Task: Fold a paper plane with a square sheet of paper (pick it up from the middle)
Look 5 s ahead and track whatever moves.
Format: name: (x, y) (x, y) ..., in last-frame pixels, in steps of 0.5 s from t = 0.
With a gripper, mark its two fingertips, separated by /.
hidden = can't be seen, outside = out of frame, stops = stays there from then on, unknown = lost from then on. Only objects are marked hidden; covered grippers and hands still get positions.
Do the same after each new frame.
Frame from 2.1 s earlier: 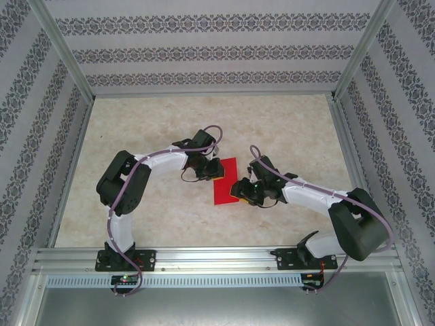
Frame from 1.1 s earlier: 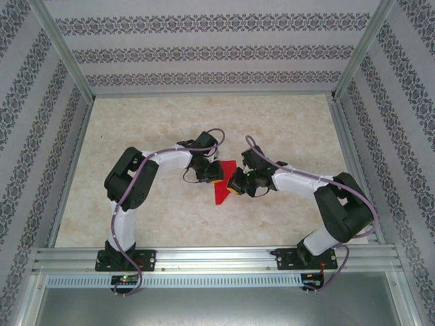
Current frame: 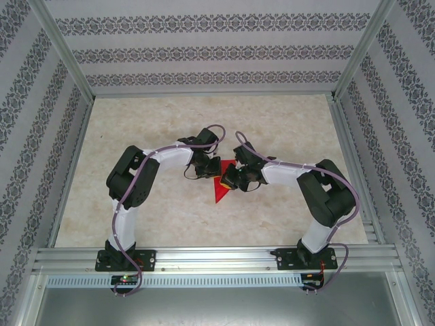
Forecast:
robot's left gripper: (217, 176)/(218, 176) (217, 176)/(218, 176) (217, 174)/(219, 173) (215, 173)/(216, 172) (214, 175)/(215, 175) (208, 169)/(210, 169) (195, 170)/(197, 170) (206, 181)/(207, 180) (209, 190)/(210, 189) (214, 189)/(215, 188) (220, 196)/(221, 195)

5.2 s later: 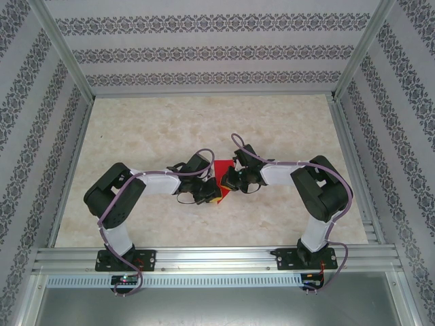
robot's right gripper: (221, 185)/(222, 186) (221, 186)/(222, 186) (222, 185)/(223, 186) (225, 187)/(226, 187) (226, 189)/(226, 189) (226, 189)/(226, 189) (227, 188)/(227, 189) (241, 177)/(241, 177) (228, 181)/(228, 181) (241, 178)/(241, 178) (232, 180)/(232, 180)

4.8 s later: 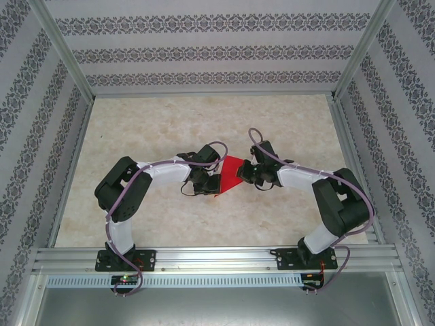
robot's left gripper: (216, 193)/(217, 193) (218, 192)/(219, 192) (225, 188)/(225, 188) (222, 190)/(223, 190) (216, 194)/(216, 193) (211, 196)/(212, 196) (220, 189)/(221, 189) (216, 195)/(216, 195) (218, 188)/(218, 188) stops
robot's right gripper: (238, 176)/(238, 176) (232, 182)/(232, 182) (232, 182)/(232, 182) (232, 182)/(232, 182) (232, 182)/(232, 182) (231, 182)/(231, 182) (231, 182)/(231, 182) (232, 182)/(232, 182) (232, 182)/(232, 182) (228, 180)/(228, 180) (229, 184)/(229, 184)

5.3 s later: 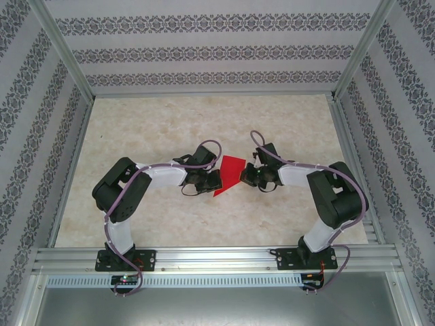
robot's left gripper: (219, 188)/(219, 188) (220, 186)/(222, 185) (224, 176)/(224, 176) (220, 177)/(221, 177) (219, 178)/(220, 178) (216, 174)/(219, 173) (203, 166)/(216, 163) (201, 174)/(216, 171) (213, 168)/(223, 173) (220, 171)/(227, 180) (223, 178)/(228, 185)
robot's right gripper: (241, 180)/(241, 180) (244, 173)/(249, 177) (238, 178)/(244, 182) (235, 177)/(240, 181) (231, 174)/(236, 178) (231, 177)/(231, 178) (231, 175)/(232, 177) (233, 176)/(233, 176) (235, 167)/(235, 167) (233, 170)/(233, 170) (233, 172)/(233, 172)

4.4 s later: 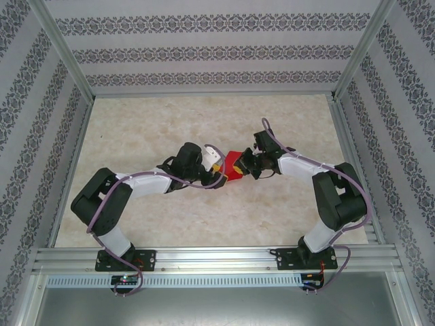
robot's left gripper: (219, 169)/(226, 178) (223, 177)/(228, 185) (223, 179)/(226, 184) (223, 181)/(225, 184) (222, 180)/(226, 186) (223, 177)/(227, 184) (224, 179)/(225, 181) (224, 181)/(225, 182) stops
robot's right gripper: (234, 168)/(234, 168) (233, 171)/(233, 171) (233, 172)/(233, 172) (233, 170)/(237, 175) (233, 169)/(235, 171) (236, 168)/(236, 168) (235, 166)/(237, 168) (236, 166)/(241, 172) (237, 168)/(243, 172) (233, 170)/(239, 174) (232, 172)/(238, 175)

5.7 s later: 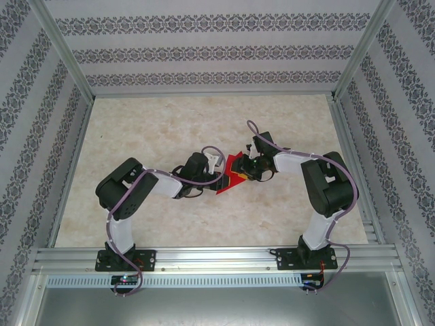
red paper sheet: (234, 172) (234, 172) (234, 171) (236, 173) (234, 172) (235, 178) (236, 181) (236, 181) (238, 181) (240, 180) (239, 173)
robot's left gripper: (226, 180)/(229, 181) (229, 180)/(229, 181) (228, 179)/(228, 179) (229, 179)/(229, 179) (224, 176)/(224, 177) (222, 180)/(222, 180) (222, 178)/(223, 180) (222, 182)/(224, 185) (223, 182)/(224, 184) (226, 184)/(226, 185) (223, 171)/(223, 172)
robot's right gripper: (231, 171)/(238, 175) (231, 171)/(237, 174) (231, 169)/(238, 172) (235, 158)/(244, 165) (250, 149)/(261, 160) (234, 161)/(244, 173) (233, 164)/(240, 177) (232, 168)/(237, 175) (236, 169)/(238, 173) (242, 162)/(250, 172) (252, 155)/(262, 165)

